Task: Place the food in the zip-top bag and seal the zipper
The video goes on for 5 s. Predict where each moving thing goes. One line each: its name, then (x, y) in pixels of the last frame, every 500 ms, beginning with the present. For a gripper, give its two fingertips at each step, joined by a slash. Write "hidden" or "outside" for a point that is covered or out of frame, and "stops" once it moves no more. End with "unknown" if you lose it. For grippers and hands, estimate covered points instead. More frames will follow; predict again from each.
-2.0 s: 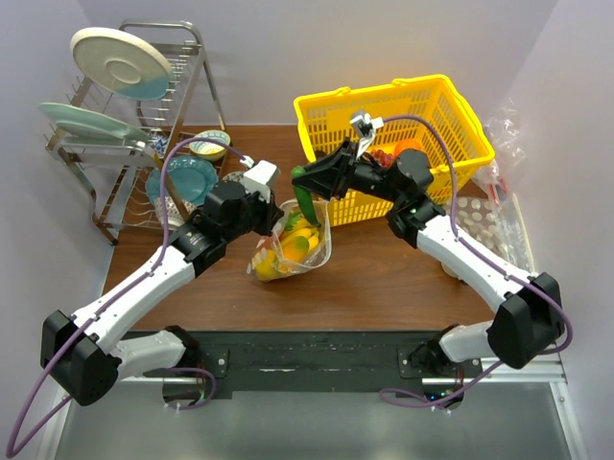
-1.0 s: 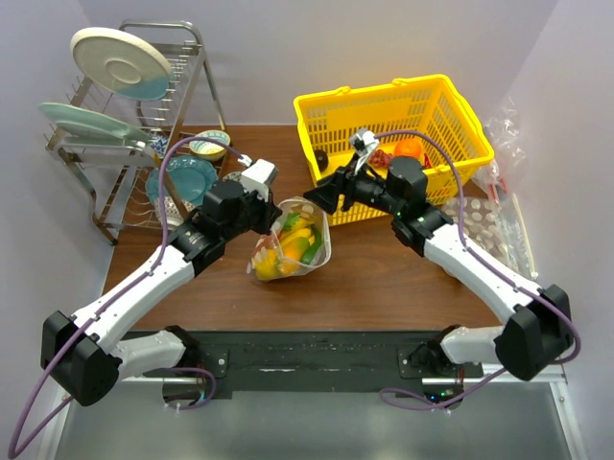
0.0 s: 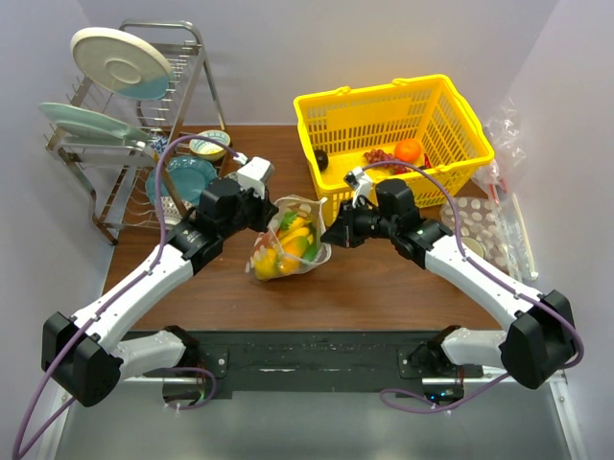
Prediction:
clear zip-top bag: (292, 239) (294, 241) (298, 241) (299, 241) (299, 241) (301, 242) (302, 243) (303, 244) (304, 245) stops
green cucumber: (311, 248) (309, 249) (308, 247) (310, 248) (311, 249) (314, 243) (317, 239) (319, 239) (319, 239) (317, 238) (316, 242)
yellow lemon: (266, 264) (270, 270) (275, 274) (275, 274) (275, 274) (276, 275) (278, 277) stops
yellow banana: (300, 245) (302, 250) (310, 256) (311, 257) (312, 258) (313, 259) (314, 259) (316, 259) (317, 260) stops
small red fruit: (275, 235) (279, 239) (283, 245) (282, 243) (283, 243) (283, 246) (283, 249) (286, 250) (288, 249) hidden hidden
robot's left gripper: (277, 208)/(277, 208) (284, 212)/(284, 212) (286, 211)/(306, 228) (268, 187)/(296, 203) (278, 204)/(298, 214) (297, 216)/(314, 231) (299, 221)/(315, 237) (304, 225)/(321, 241) (305, 219)/(324, 236) (311, 225)/(319, 232) (310, 232)/(310, 232)
robot's right gripper: (321, 238)/(322, 238) (319, 232)/(319, 232) (317, 230)/(317, 230) (316, 231)/(316, 231) (315, 231)/(315, 231) (311, 224)/(311, 224) (310, 218)/(310, 218) (309, 219)/(309, 219) (307, 222)/(307, 222) (305, 216)/(305, 216) (316, 202)/(326, 205)

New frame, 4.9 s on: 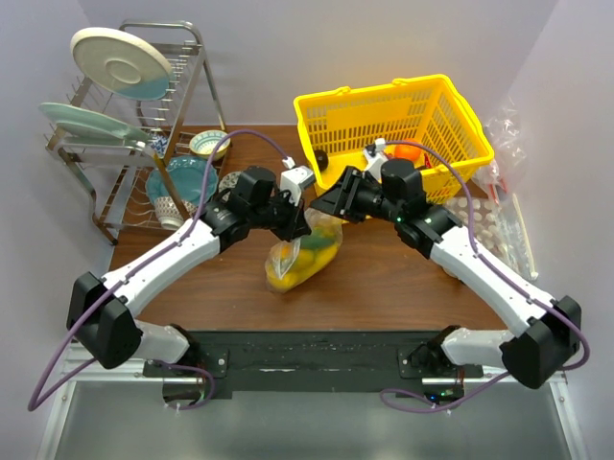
clear zip-top bag: (304, 249) (307, 251) (308, 253) (310, 255) (311, 254) (307, 260) (306, 262) (305, 264) (298, 269) stops
green cucumber: (316, 241) (320, 248) (322, 252) (324, 256) (325, 256) (318, 260) (319, 259) (319, 262) (316, 267) stops
orange-green mango: (299, 259) (297, 265) (297, 268) (298, 270) (298, 269) (294, 273) (295, 270) (295, 273) (286, 274) stops
yellow lemon: (279, 278) (283, 285) (284, 289) (285, 290) (286, 288) (279, 289) (280, 289) (278, 291) (272, 291) stops
yellow banana: (317, 264) (320, 270) (324, 273) (327, 276) (328, 275) (321, 280) (320, 279) (319, 283) (312, 289) stops
robot's left gripper: (311, 231)/(311, 231) (310, 237)/(310, 237) (311, 241)/(311, 241) (313, 243)/(313, 243) (313, 243)/(313, 243) (309, 248)/(309, 248) (309, 245)/(310, 246) (309, 221)/(322, 241) (328, 209)/(338, 229) (337, 221)/(343, 239) (342, 234)/(342, 234)
robot's right gripper: (312, 204)/(321, 208) (339, 207)/(351, 201) (341, 223)/(347, 212) (341, 223)/(344, 216) (343, 217)/(343, 217) (341, 230)/(341, 230) (342, 232)/(342, 232) (340, 238)/(340, 238) (337, 240)/(337, 240) stops

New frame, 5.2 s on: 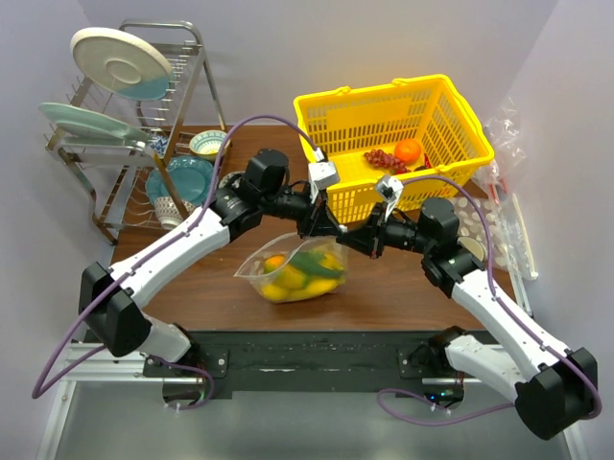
clear zip-top bag: (296, 269) (306, 264) (317, 260) (340, 249) (370, 239) (377, 239) (354, 235) (348, 232) stops
green cucumber: (316, 266) (326, 262) (337, 257) (357, 246) (387, 237) (394, 238) (369, 235) (363, 232) stops
orange-green mango: (285, 273) (295, 268) (305, 263) (326, 252) (357, 243) (364, 242) (340, 235) stops
yellow lemon: (274, 291) (286, 288) (298, 283) (316, 270) (341, 258) (348, 257) (324, 250) (319, 247) stops
yellow banana: (315, 288) (328, 282) (339, 278) (356, 269) (381, 260) (387, 261) (360, 259) (353, 256) stops
robot's left gripper: (342, 231)/(342, 231) (341, 229)/(342, 229) (340, 227)/(340, 228) (336, 226)/(336, 227) (332, 229)/(333, 230) (329, 228)/(329, 229) (301, 210)/(301, 210) (283, 198)/(304, 211) (264, 184)/(295, 200) (248, 206)/(279, 221) (248, 209)/(278, 229)
robot's right gripper: (338, 237)/(338, 237) (344, 231)/(344, 231) (348, 227)/(348, 227) (387, 207)/(387, 207) (431, 207)/(431, 207) (439, 210)/(439, 210) (405, 210)/(405, 210) (387, 195)/(411, 197) (396, 183)/(434, 187) (401, 204)/(437, 202) (394, 229)/(428, 227)

